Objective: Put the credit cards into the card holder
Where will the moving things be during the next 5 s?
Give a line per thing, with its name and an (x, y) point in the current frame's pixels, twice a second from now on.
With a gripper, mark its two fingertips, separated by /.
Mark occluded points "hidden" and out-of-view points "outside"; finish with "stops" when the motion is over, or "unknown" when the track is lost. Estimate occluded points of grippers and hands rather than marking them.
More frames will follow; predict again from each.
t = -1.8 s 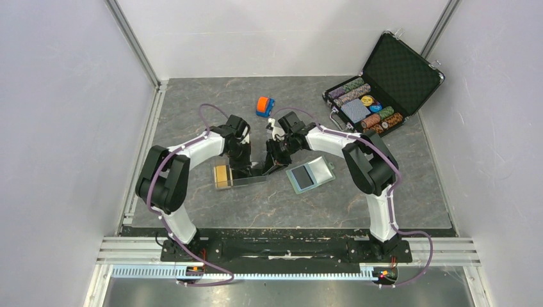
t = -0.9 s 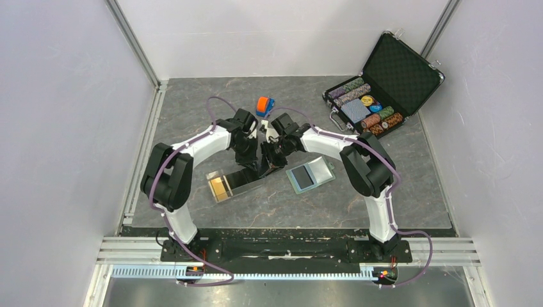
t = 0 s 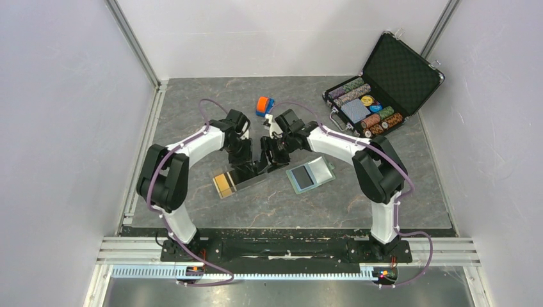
robot's left gripper: (246, 170)/(253, 169) (247, 169)/(253, 168) (247, 171)/(249, 171) (264, 171)/(265, 171) (264, 176)/(266, 176) (255, 173)/(259, 171) (253, 174)/(258, 173) (250, 176)/(255, 175) (254, 176)/(261, 175) (253, 174)/(262, 173) (255, 177)/(257, 177)
robot's right gripper: (259, 171)/(267, 171) (254, 171)/(264, 172) (256, 159)/(264, 158) (263, 177)/(270, 178) (267, 166)/(276, 166) (268, 175)/(275, 175) (267, 175)/(272, 175) stops

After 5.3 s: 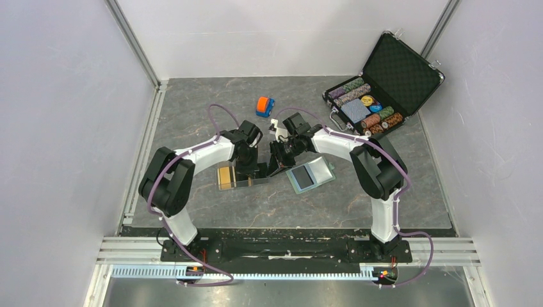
black credit card: (260, 170) (260, 170) (260, 169) (261, 167) (266, 160) (272, 152) (276, 146) (273, 152) (273, 154) (278, 148) (280, 145)
robot's left gripper: (255, 177)/(255, 177) (255, 175)/(255, 175) (260, 171)/(262, 170) (264, 171)/(264, 171) (258, 160)/(258, 160) (269, 156)/(269, 156) (274, 148)/(274, 148) (267, 156)/(267, 156) (270, 157)/(270, 157) (277, 151)/(277, 151) (279, 148)/(279, 148)
robot's right gripper: (267, 175)/(270, 175) (267, 175)/(269, 175) (267, 175)/(269, 175) (267, 175)/(269, 175) (265, 168)/(278, 167) (278, 149)/(282, 152) (277, 148)/(280, 150) (292, 153)/(304, 154) (292, 161)/(302, 161) (284, 150)/(287, 150) (283, 149)/(283, 149)

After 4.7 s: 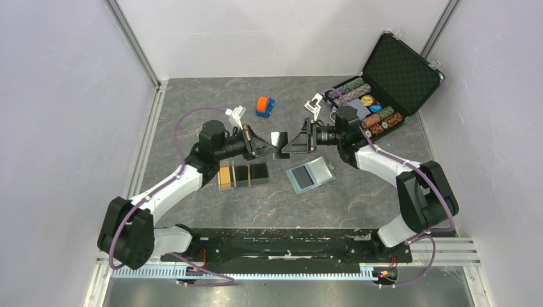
black credit card: (280, 145) (281, 145) (297, 148) (314, 152) (323, 160) (323, 173) (322, 175) (321, 174) (320, 168) (320, 154) (322, 153)
robot's left gripper: (278, 149)/(278, 149) (277, 150)/(280, 148) (280, 168)/(286, 164) (291, 175)/(299, 172) (292, 180)/(300, 177) (294, 179)/(301, 176) (300, 175)/(303, 174) (305, 172)/(310, 171) (303, 171)/(303, 171) (302, 173)/(309, 172) (313, 177)/(321, 175)
robot's right gripper: (282, 151)/(284, 151) (283, 150)/(283, 150) (307, 152)/(307, 152) (318, 150)/(318, 150) (325, 163)/(325, 163) (325, 177)/(325, 177) (324, 177)/(324, 177) (323, 177)/(323, 177) (321, 170)/(321, 170) (322, 157)/(322, 157) (324, 154)/(324, 155)

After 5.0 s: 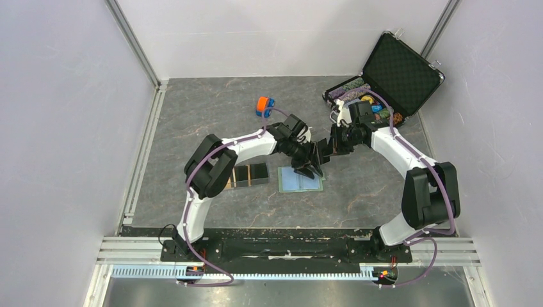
black credit card: (323, 152) (311, 163) (303, 171) stops
robot's left gripper: (314, 177)/(321, 175) (290, 174)/(292, 173) (277, 180)/(277, 180) (274, 183)/(274, 183) (274, 183)/(274, 183) (274, 183)/(274, 183) (275, 184)/(275, 184) (278, 185)/(278, 185) stops
robot's right gripper: (325, 154)/(325, 154) (306, 169)/(306, 169) (306, 179)/(306, 179) (301, 178)/(301, 178) (299, 178)/(299, 178) (298, 178)/(298, 178) (299, 177)/(299, 177) (306, 175)/(306, 175) stops

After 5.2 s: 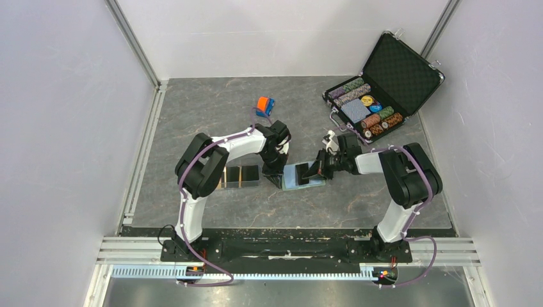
green and blue card holder: (304, 176) (305, 175) (307, 174) (312, 173) (319, 172) (322, 172) (321, 174) (320, 176) (319, 177) (314, 172) (314, 172)
black credit card: (302, 173) (302, 174) (303, 175) (308, 175) (316, 175) (319, 175) (316, 177) (312, 180) (309, 180) (305, 175) (305, 175)
robot's left gripper: (280, 187)/(280, 187) (281, 187)/(281, 187) (281, 187)/(281, 187) (284, 184)/(284, 184) (286, 174)/(286, 174) (288, 173)/(288, 173) (291, 176)/(291, 176) (295, 179)/(295, 179) (296, 179)/(296, 179) (280, 154)/(284, 153) (228, 157)/(238, 153)
robot's right gripper: (303, 177)/(303, 177) (298, 178)/(298, 178) (292, 175)/(301, 177) (294, 173)/(311, 174) (302, 176)/(321, 175) (306, 175)/(326, 171) (304, 168)/(324, 163) (304, 171)/(318, 169) (302, 175)/(313, 175) (294, 161)/(311, 158) (292, 162)/(310, 159)

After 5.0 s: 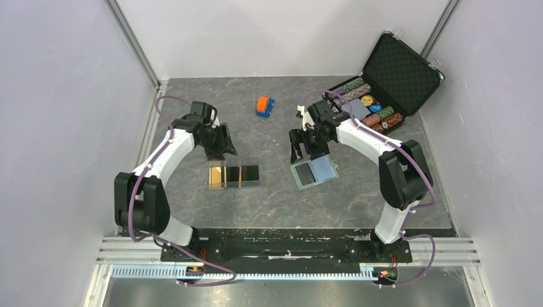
clear plastic card tray: (233, 176) (233, 176) (238, 174) (252, 169) (265, 165) (268, 164) (268, 163) stops
robot's left gripper: (225, 158)/(236, 154) (203, 172)/(214, 170) (210, 178)/(211, 178) (225, 175)/(225, 175) (241, 171)/(243, 170) (242, 171)/(243, 171) (243, 171)/(244, 171) (246, 171)/(247, 170) stops
robot's right gripper: (292, 162)/(310, 159) (290, 163)/(307, 160) (288, 160)/(306, 156) (282, 152)/(299, 148) (266, 161)/(279, 158) (263, 169)/(271, 167) (260, 169)/(265, 168) (256, 167)/(259, 166) (259, 166)/(259, 166) (258, 166)/(260, 166) (253, 165)/(255, 165)

